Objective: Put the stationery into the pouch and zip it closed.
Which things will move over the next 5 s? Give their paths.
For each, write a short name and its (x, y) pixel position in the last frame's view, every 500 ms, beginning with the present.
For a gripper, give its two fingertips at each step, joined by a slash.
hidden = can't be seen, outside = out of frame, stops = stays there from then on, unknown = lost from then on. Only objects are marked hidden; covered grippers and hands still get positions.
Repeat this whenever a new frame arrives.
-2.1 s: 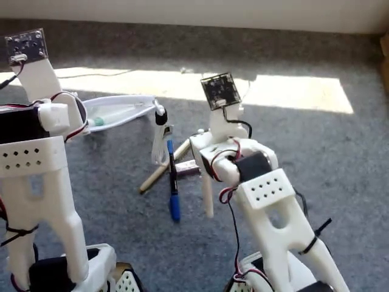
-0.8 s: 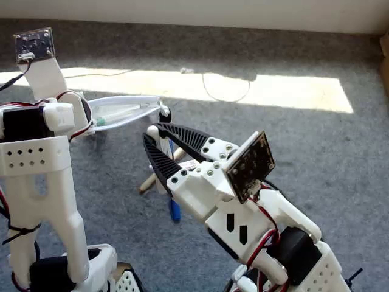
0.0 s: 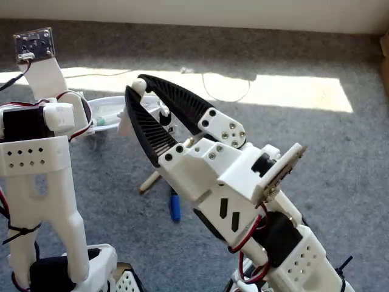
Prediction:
translucent zipper pouch: (122, 113) (122, 113) (122, 113) (122, 112) (122, 111) (122, 113) (122, 114) (117, 113) (113, 113) (110, 113) (109, 112)
white pen: (131, 108) (129, 89) (129, 85) (129, 93) (128, 101) (122, 114) (120, 117) (115, 117) (111, 116) (109, 116) (108, 115)
left gripper: (86, 128)/(87, 122) (86, 128)/(87, 122) (86, 128)/(87, 122) (86, 128)/(87, 122) (87, 128)/(88, 122) (87, 128)/(88, 122) (87, 128)/(88, 122) (81, 128)/(82, 123) (77, 128)/(78, 123) (73, 128)/(75, 123) (72, 128)/(74, 123)
right gripper: (128, 87)/(140, 76) (126, 65)/(138, 56) (126, 61)/(138, 54) (125, 74)/(136, 66) (124, 87)/(134, 79) (115, 108)/(123, 100) (113, 112)/(125, 96) (134, 96)/(147, 81) (159, 106)/(176, 93) (180, 121)/(201, 112) (186, 129)/(207, 123)

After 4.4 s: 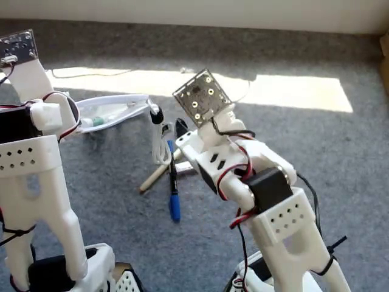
lilac rectangular eraser: (192, 166) (192, 166) (192, 166) (192, 166) (192, 166) (192, 166) (192, 166) (192, 167) (194, 171) (196, 173) (197, 174)
right gripper: (179, 119)/(200, 109) (185, 127)/(206, 121) (191, 135)/(212, 132) (196, 144)/(218, 144) (192, 151)/(212, 154) (189, 158)/(207, 163) (189, 158)/(207, 166) (190, 160)/(207, 169) (192, 164)/(207, 174) (195, 164)/(209, 174) (197, 164)/(208, 173)

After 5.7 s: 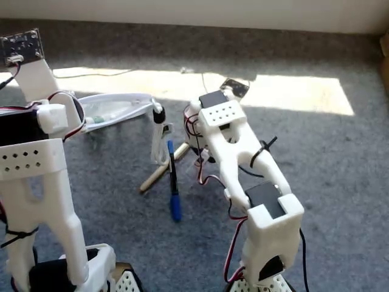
translucent zipper pouch: (114, 111) (117, 111) (118, 111) (118, 111) (118, 111) (118, 111) (118, 111) (122, 115) (123, 120) (119, 115) (111, 113)
lilac rectangular eraser: (204, 156) (199, 155) hidden hidden (148, 98) (130, 68) (121, 92) (122, 110) hidden (125, 113) (121, 111)
left gripper: (78, 128)/(80, 122) (82, 127)/(83, 122) (82, 127)/(84, 122) (83, 127)/(84, 122) (83, 127)/(84, 122) (83, 127)/(84, 122) (83, 127)/(84, 122) (86, 127)/(87, 121) (89, 127)/(90, 121) (84, 127)/(85, 122) (75, 128)/(76, 122)
right gripper: (201, 151)/(211, 159) (198, 141)/(211, 146) (184, 134)/(198, 137) (168, 126)/(181, 126) (137, 102)/(153, 93) (117, 68)/(135, 55) (106, 87)/(123, 78) (112, 110)/(123, 97) (118, 123)/(131, 107) (137, 114)/(152, 101) (168, 115)/(185, 107)

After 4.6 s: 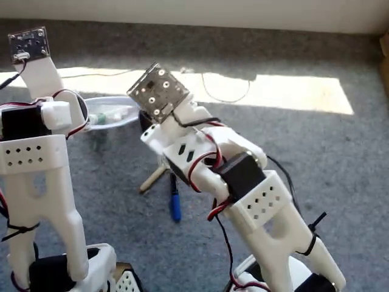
translucent zipper pouch: (118, 114) (108, 113) (91, 113) (88, 112) (88, 112) (88, 112) (90, 112) (100, 112) (107, 113) (113, 113) (120, 114)
white pen: (118, 116) (110, 116) (92, 116) (89, 116) (89, 116) (89, 116) (90, 116) (96, 117) (102, 118) (108, 119) (114, 119)
lilac rectangular eraser: (125, 113) (118, 111) (102, 111) (98, 111) (98, 111) (98, 111) (100, 111) (107, 112) (114, 113) (120, 113) (126, 114)
blue and black marker: (173, 181) (173, 181) (173, 181) (173, 181) (174, 181) (175, 180) (175, 173) (179, 165) (177, 155) (171, 141) (165, 128)
left gripper: (83, 127)/(84, 122) (72, 128)/(73, 123) (57, 130)/(57, 125) (53, 131)/(54, 125) (53, 131)/(54, 125) (53, 131)/(54, 125) (55, 131)/(56, 125) (64, 130)/(65, 124) (71, 129)/(72, 124) (77, 129)/(78, 124) (83, 129)/(84, 123)
right gripper: (142, 111)/(156, 99) (170, 119)/(188, 111) (166, 144)/(185, 139) (165, 154)/(183, 148) (165, 158)/(179, 153) (166, 157)/(174, 153) (165, 149)/(174, 146) (170, 138)/(179, 135) (170, 127)/(180, 124) (166, 117)/(177, 112) (162, 106)/(174, 101)

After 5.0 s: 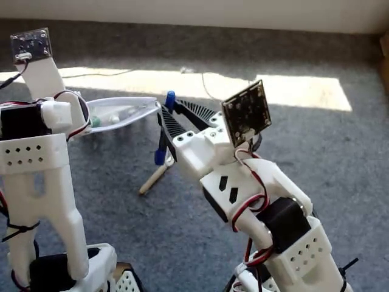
translucent zipper pouch: (120, 114) (120, 114) (120, 114) (120, 114) (120, 114) (120, 115) (120, 118) (116, 124) (115, 125) (114, 124) (113, 122)
white pen: (114, 119) (114, 119) (114, 119) hidden hidden hidden (112, 121) hidden hidden hidden (95, 122)
lilac rectangular eraser: (126, 114) hidden hidden (126, 114) (126, 114) hidden hidden hidden hidden hidden (129, 121)
blue and black marker: (165, 128) (129, 114) (114, 94) (116, 102) (119, 108) (120, 116) hidden hidden hidden hidden (121, 121)
right gripper: (162, 106)/(174, 101) (125, 99)/(138, 90) (109, 81)/(123, 71) (109, 92)/(119, 82) (113, 100)/(121, 91) (114, 111)/(122, 102) (117, 122)/(124, 113) (113, 128)/(120, 119) (111, 129)/(120, 119) (121, 122)/(137, 110) (147, 100)/(166, 93)

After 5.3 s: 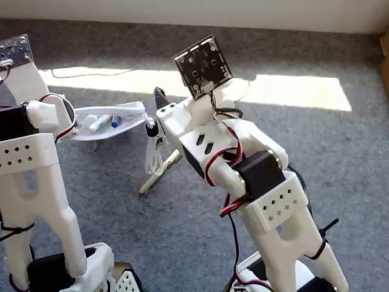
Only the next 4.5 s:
translucent zipper pouch: (108, 122) (106, 122) (106, 122) (106, 122) (106, 122) (106, 122) (106, 122) (108, 121) (115, 120) (123, 117)
white pen: (91, 122) (89, 122) (89, 122) (89, 122) (89, 122) (89, 122) (89, 122) (89, 121) (92, 121) (100, 119)
lilac rectangular eraser: (124, 121) (122, 121) (122, 121) (122, 121) (122, 121) (122, 121) (122, 121) (123, 121) (128, 119) (135, 115)
blue and black marker: (116, 121) (114, 121) (114, 121) (114, 121) (114, 121) (114, 121) (114, 121) (115, 121) (119, 120) (125, 116)
beige pen: (165, 165) (165, 165) (165, 165) (165, 165) (165, 165) (167, 165) (170, 169) (175, 165) (181, 149) (184, 136)
left gripper: (70, 132)/(72, 127) (69, 132)/(70, 127) (69, 132)/(70, 127) (69, 132)/(70, 127) (69, 132)/(70, 127) (69, 132)/(70, 127) (69, 132)/(70, 127) (71, 132)/(72, 126) (78, 131)/(79, 126) (87, 128)/(88, 122)
right gripper: (158, 88)/(184, 84) (174, 124)/(201, 125) (174, 133)/(198, 136) (173, 140)/(195, 145) (173, 142)/(193, 147) (177, 143)/(192, 148) (181, 145)/(193, 150) (185, 137)/(197, 142) (190, 120)/(202, 125) (193, 108)/(205, 113)

